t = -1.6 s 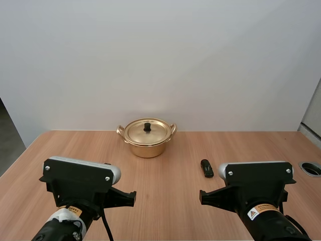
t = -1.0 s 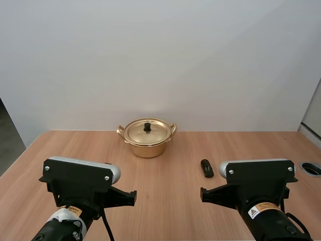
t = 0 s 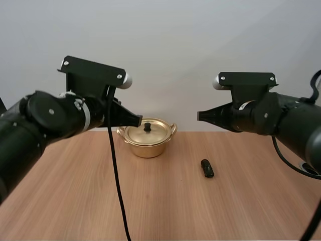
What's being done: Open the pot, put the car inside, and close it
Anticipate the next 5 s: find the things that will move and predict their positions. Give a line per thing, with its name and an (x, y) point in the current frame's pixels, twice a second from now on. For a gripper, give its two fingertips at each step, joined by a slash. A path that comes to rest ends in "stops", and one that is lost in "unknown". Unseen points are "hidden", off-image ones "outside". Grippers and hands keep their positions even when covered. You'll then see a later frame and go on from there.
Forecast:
gold pot lid with black knob: (147, 132) (147, 132) (147, 132) (147, 132) (147, 131) (146, 130) (146, 124) (142, 91) (130, 32) (132, 37) (133, 41)
black toy car: (207, 168) (207, 168) (207, 168) (207, 168) (207, 168) (207, 168) (207, 166) (203, 150) (181, 121) (167, 129) (152, 136)
robot's left gripper: (119, 105)/(119, 105) (134, 89)/(147, 95) (143, 113)/(155, 119) (145, 120)/(156, 124) (145, 123)/(155, 127) (148, 124)/(154, 126) (149, 119)/(155, 121) (144, 91)/(150, 93) (130, 16)/(139, 18) outside/(139, 0) (129, 6)/(139, 8)
robot's right gripper: (223, 116)/(223, 116) (204, 135)/(211, 133) (196, 138)/(215, 133) (195, 151)/(213, 146) (194, 151)/(212, 147) (196, 162)/(213, 159) (200, 172)/(217, 169) (202, 152)/(212, 151) (172, 120)/(181, 117) (147, 139)/(155, 135) (156, 127)/(159, 126)

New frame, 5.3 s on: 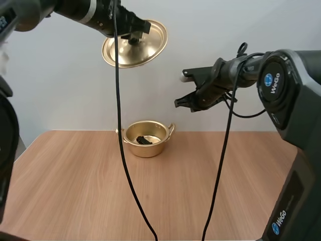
gold pot lid with black knob: (134, 43) (139, 76) (143, 108) (146, 129) stops
robot's left gripper: (134, 32)/(142, 34) (151, 88)/(158, 90) (148, 116)/(154, 118) (149, 122)/(155, 124) (145, 108)/(147, 109) (130, 74)/(130, 74) (123, 83)/(123, 83) (83, 98)/(83, 98) (95, 162)/(95, 162) (93, 163)/(93, 163) (88, 173)/(89, 173)
robot's right gripper: (191, 110)/(191, 110) (213, 108)/(213, 108) (213, 103)/(213, 103) (213, 103)/(213, 103) (211, 104)/(211, 104) (207, 85)/(207, 85) (214, 93)/(214, 93) (220, 138)/(220, 138) (220, 155)/(220, 155) (223, 165)/(223, 165) (217, 179)/(217, 179)

